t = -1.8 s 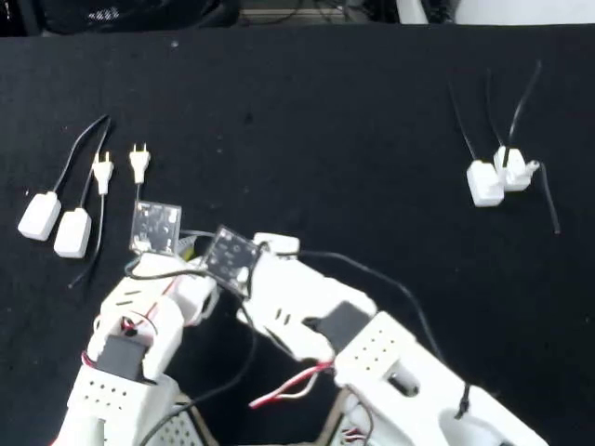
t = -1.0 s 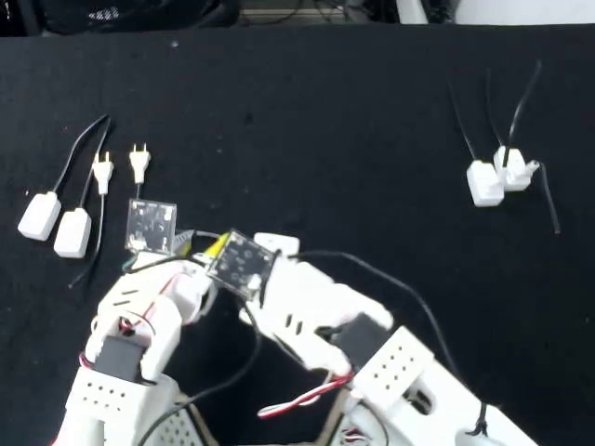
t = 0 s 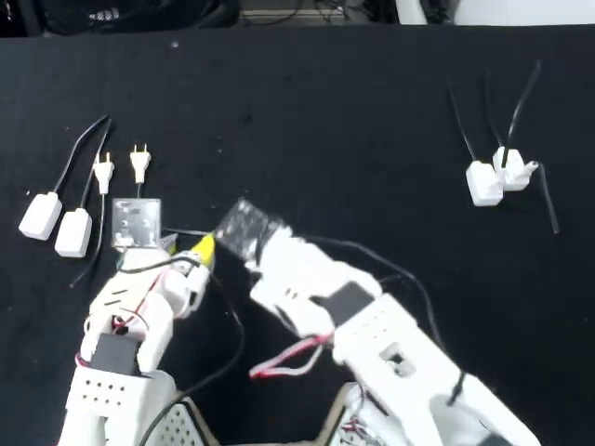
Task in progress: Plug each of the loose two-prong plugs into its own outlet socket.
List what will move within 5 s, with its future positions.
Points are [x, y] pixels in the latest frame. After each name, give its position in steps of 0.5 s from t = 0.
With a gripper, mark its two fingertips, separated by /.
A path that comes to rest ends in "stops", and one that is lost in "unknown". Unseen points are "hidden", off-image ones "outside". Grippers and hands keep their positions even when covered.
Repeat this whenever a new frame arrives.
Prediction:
white two-prong plug with black cord: hidden [289, 253] [294, 250] [295, 245] [292, 241] [290, 241] [291, 242] [291, 242] [292, 242] [297, 237] [292, 238]
right gripper: [271, 298]/[281, 290] [278, 267]/[291, 261] [285, 248]/[300, 243] [287, 240]/[301, 235] [284, 235]/[299, 231] [283, 233]/[297, 230] [283, 235]/[298, 231] [284, 236]/[298, 232] [285, 235]/[300, 232] [290, 231]/[305, 227] [285, 231]/[300, 227]

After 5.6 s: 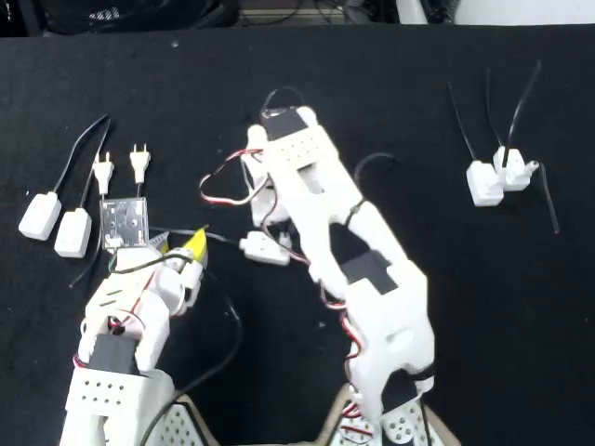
white two-prong plug with black cord: [284, 240] [284, 239] [283, 235] hidden hidden [376, 276] hidden hidden hidden hidden hidden
right gripper: [278, 234]/[293, 230] [277, 232]/[292, 228] [275, 229]/[290, 224] [317, 226]/[332, 223] [360, 224]/[375, 221] [374, 258]/[389, 255] [378, 277]/[393, 274] [378, 282]/[393, 279] [376, 282]/[390, 279] [351, 287]/[365, 282] [313, 295]/[325, 288]

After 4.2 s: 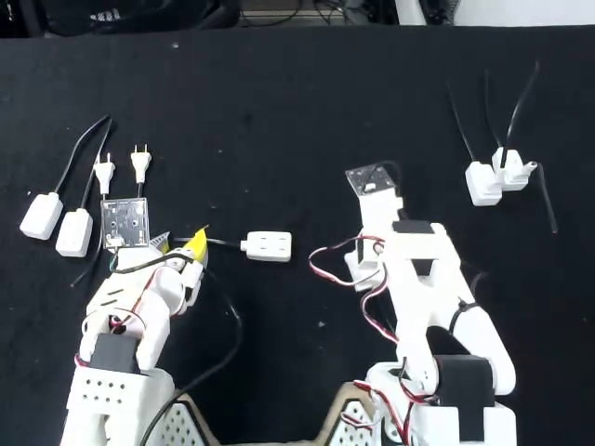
white two-prong plug with black cord: hidden hidden hidden hidden hidden hidden hidden hidden [284, 256] [285, 248] [286, 240]
left gripper: [205, 228]/[169, 232] [209, 229]/[173, 233] [213, 230]/[177, 234] [217, 230]/[180, 235] [215, 233]/[182, 231] [212, 234]/[180, 230] [212, 232]/[179, 230] [210, 229]/[175, 230] stops
right gripper: [375, 282]/[390, 279] [336, 291]/[349, 285] [297, 299]/[308, 291] [258, 307]/[268, 296] [245, 300]/[254, 290] [241, 298]/[250, 287] [246, 290]/[256, 280] [261, 273]/[274, 265] [276, 256]/[291, 250] [277, 246]/[292, 240] [278, 236]/[293, 231]

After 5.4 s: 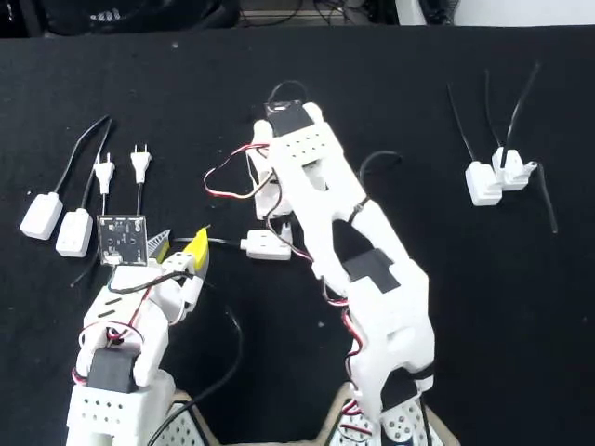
white outlet socket with black cord: [267, 246] [267, 246] [267, 246] [267, 246] [267, 246] [267, 246] [290, 239] [349, 225] [407, 210] [435, 194] [452, 184]
left gripper: [207, 227]/[171, 230] [207, 227]/[171, 230] [207, 227]/[171, 230] [207, 227]/[171, 230] [207, 227]/[171, 230] [168, 217]/[135, 230] [110, 203]/[82, 231] [115, 202]/[86, 230] [121, 201]/[91, 230] [127, 203]/[97, 227] [130, 204]/[100, 226]
right gripper: [279, 228]/[294, 223] [278, 230]/[293, 225] [277, 232]/[292, 228] [277, 235]/[292, 230] [275, 232]/[296, 226] [270, 240]/[295, 222] [288, 251]/[309, 221] [342, 236]/[367, 211] [395, 221]/[426, 202] [422, 201]/[454, 192] [438, 184]/[476, 185]

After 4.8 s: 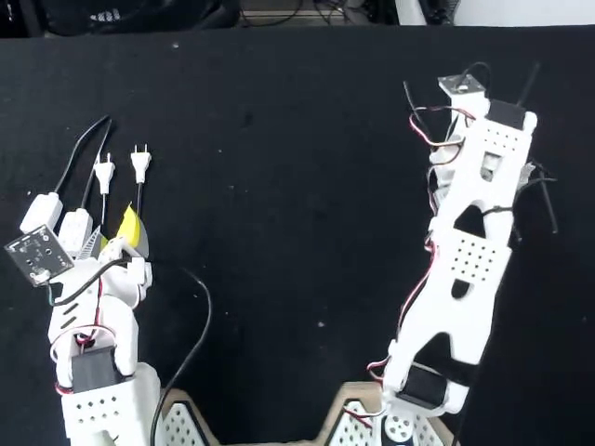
left gripper: [130, 204]/[100, 226] [130, 204]/[100, 226] [130, 204]/[100, 226] [135, 205]/[105, 226] [156, 209]/[123, 224] [162, 207]/[124, 220] [135, 207]/[94, 216] [107, 213]/[67, 221] [94, 222]/[55, 232] [84, 231]/[45, 242] [89, 238]/[47, 242]
right gripper: [439, 189]/[470, 187] [436, 177]/[483, 182] [441, 138]/[487, 142] [368, 204]/[411, 191] [294, 276]/[327, 252] [294, 288]/[325, 262] [295, 294]/[326, 267] stops

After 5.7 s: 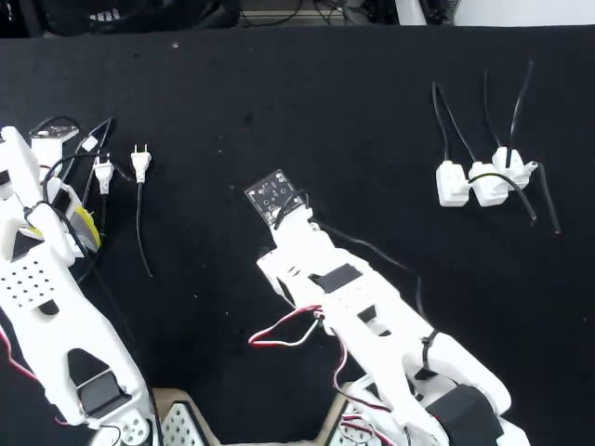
white outlet socket with black cord: [73, 232] [74, 227] [122, 233] [203, 274] [216, 279] [228, 283] [240, 285] [254, 282] [264, 279] [265, 272] [267, 264]
left gripper: [96, 247]/[49, 243] [96, 235]/[56, 236] [147, 238]/[106, 239] [224, 279]/[182, 272] [226, 288]/[186, 282] [228, 296]/[189, 292] [235, 299]/[197, 294] [259, 293]/[223, 286] [261, 272]/[224, 268] [203, 234]/[164, 234] [145, 196]/[104, 199]
right gripper: [297, 295]/[326, 269] [299, 293]/[330, 267] [315, 280]/[352, 262] [342, 265]/[382, 260] [344, 264]/[384, 259] [346, 262]/[386, 259] [348, 260]/[388, 258] [357, 258]/[397, 258] [367, 256]/[407, 259] stops

